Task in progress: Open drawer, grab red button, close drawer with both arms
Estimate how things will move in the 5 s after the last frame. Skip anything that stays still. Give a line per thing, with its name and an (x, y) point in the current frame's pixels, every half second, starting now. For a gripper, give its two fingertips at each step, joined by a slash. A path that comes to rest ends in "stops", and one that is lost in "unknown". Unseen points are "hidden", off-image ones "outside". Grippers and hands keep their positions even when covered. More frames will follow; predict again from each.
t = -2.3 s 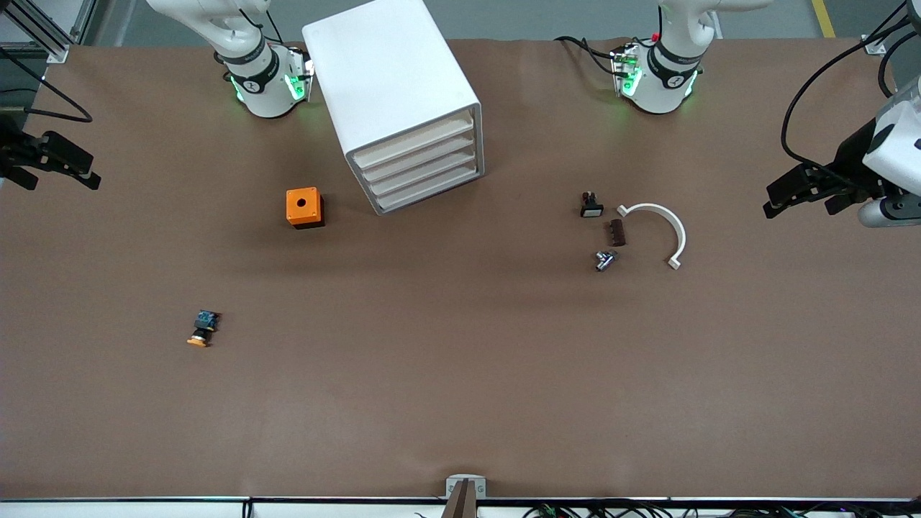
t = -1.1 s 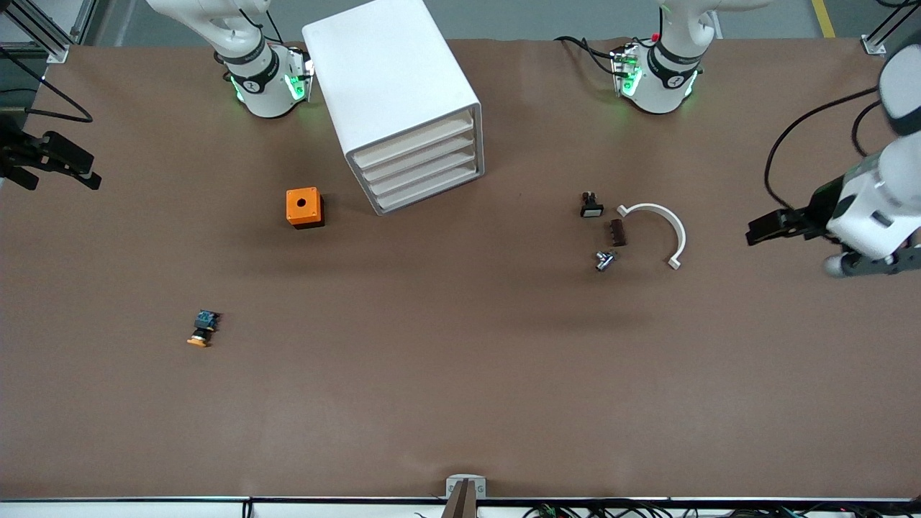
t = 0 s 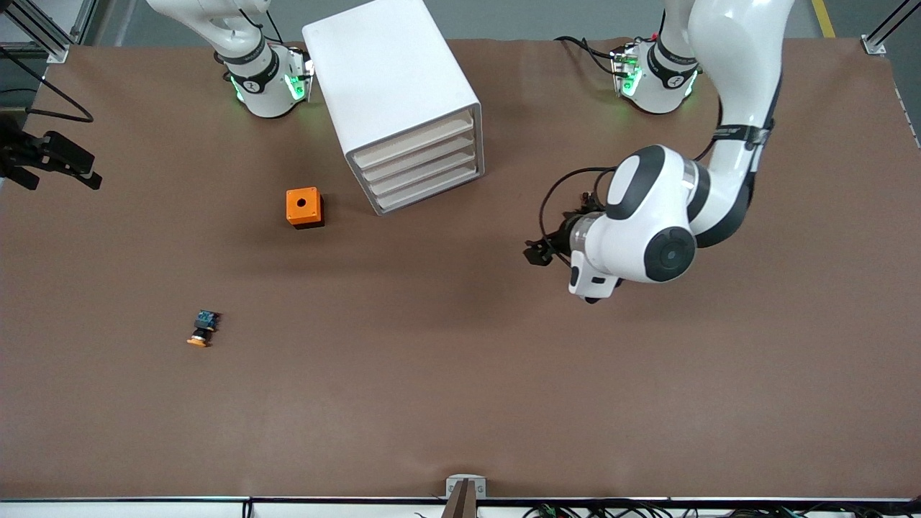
white drawer: (400, 107) (400, 107) (400, 107) (400, 107) (400, 107) (400, 107) (400, 107) (401, 109) (409, 129) (422, 159) (428, 172)
red push button: hidden hidden hidden hidden hidden hidden hidden hidden (440, 160) (447, 174) (451, 190)
robot's left gripper: (529, 244)/(563, 218) (490, 233)/(508, 196) (478, 200)/(482, 168) (470, 182)/(470, 164) (461, 161)/(461, 147) (455, 145)/(454, 132) (452, 136)/(452, 130) (453, 136)/(453, 134) (462, 151)/(462, 148) (475, 180)/(475, 178) (480, 195)/(480, 192)
robot's right gripper: (39, 185)/(98, 184) (39, 185)/(98, 184) (40, 185)/(98, 184) (43, 185)/(102, 184) (36, 183)/(96, 182) (71, 216)/(126, 215) (90, 230)/(141, 238) (205, 207)/(243, 235) (335, 185)/(366, 218) (391, 182)/(419, 214) (427, 180)/(453, 212)

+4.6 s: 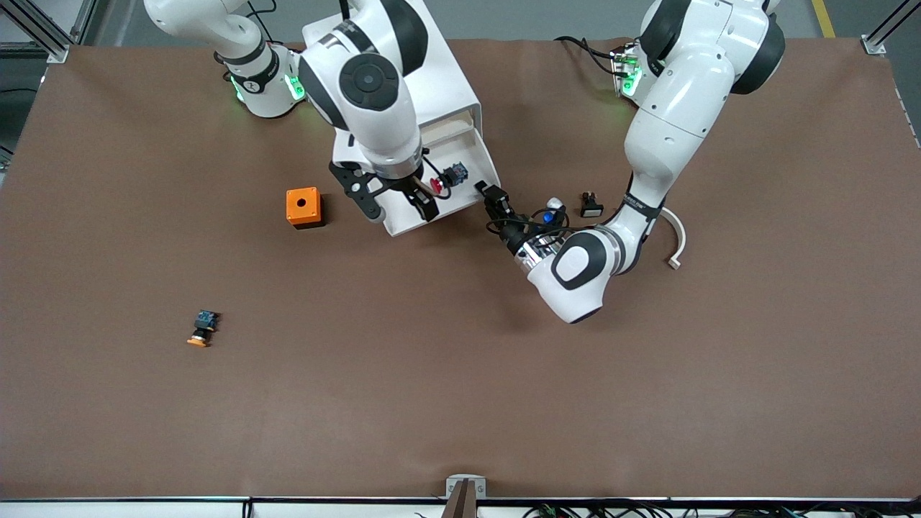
white drawer: (424, 164) (429, 174) (429, 174) (429, 174) (429, 174) (429, 174) (429, 174) (429, 174) (429, 174) (423, 159) (412, 134)
red push button: (449, 178) (452, 193) (452, 193) (452, 193) (446, 192) (370, 230) (295, 281) (246, 319) stops
robot's left gripper: (477, 184)/(477, 182) (480, 197)/(480, 194) (483, 223)/(486, 203) (491, 256)/(505, 221) (487, 280)/(507, 244) (485, 291)/(512, 262) (469, 294)/(502, 271) (459, 284)/(496, 264) (438, 256)/(474, 238) (424, 233)/(460, 216) (409, 206)/(445, 190)
robot's right gripper: (397, 181)/(425, 214) (431, 179)/(456, 210) (437, 175)/(462, 206) (443, 178)/(464, 205) (450, 183)/(461, 197) (374, 209)/(390, 220) (294, 271)/(313, 276) (243, 306)/(261, 309) (232, 315)/(249, 318) (242, 313)/(258, 316) (232, 312)/(261, 319)

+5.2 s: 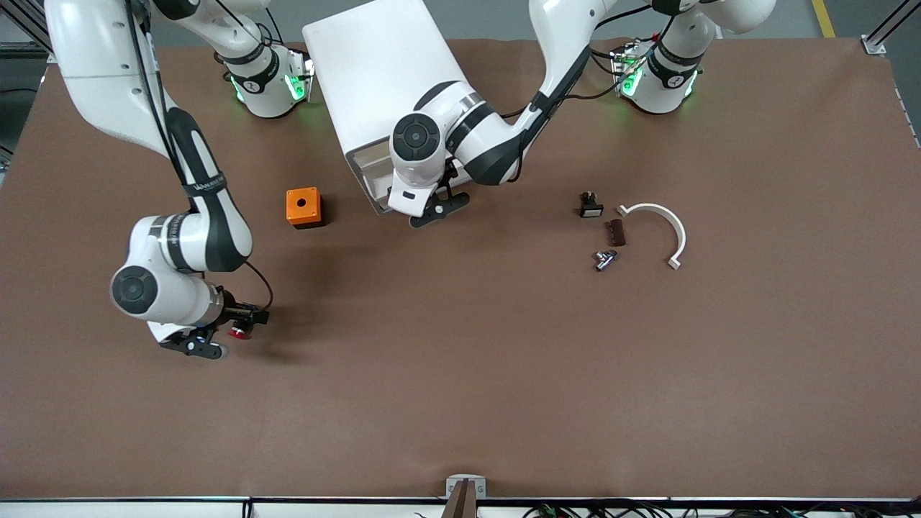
white drawer: (407, 124) (400, 107) stops
robot's left gripper: (405, 199)/(440, 182) (399, 185)/(432, 167) (400, 189)/(433, 170) (433, 225)/(470, 203) (542, 216)/(587, 196) (650, 223)/(700, 210) (723, 213)/(776, 202) (754, 214)/(807, 204) (759, 232)/(812, 223) (751, 215)/(804, 208) (752, 198)/(808, 194)
robot's right gripper: (224, 309)/(261, 317) (186, 292)/(232, 299) (125, 278)/(175, 279) (64, 251)/(120, 251) (51, 245)/(107, 246) (33, 239)/(92, 241) (7, 205)/(68, 206) (29, 192)/(88, 190) (33, 188)/(92, 185) stops

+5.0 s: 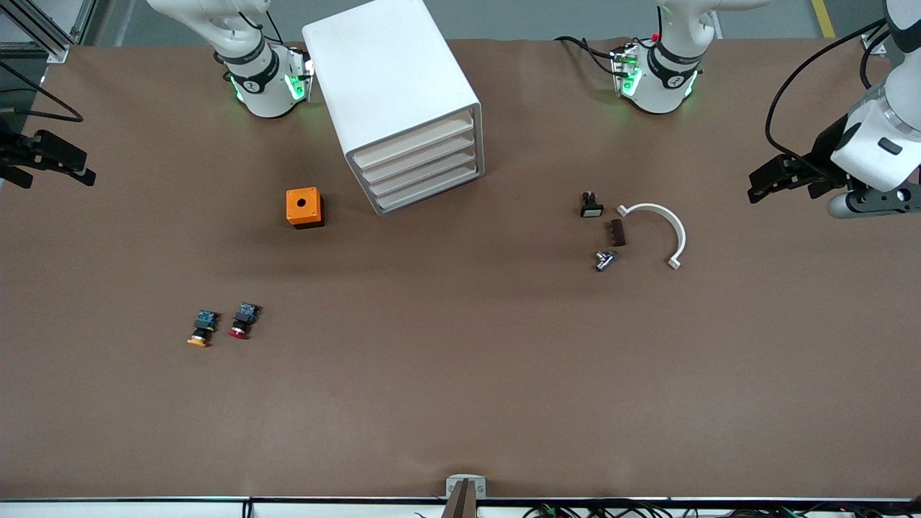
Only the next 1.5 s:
robot's left gripper: (752, 198)/(808, 194) (753, 200)/(809, 196) (765, 202)/(824, 198) (768, 202)/(826, 198)

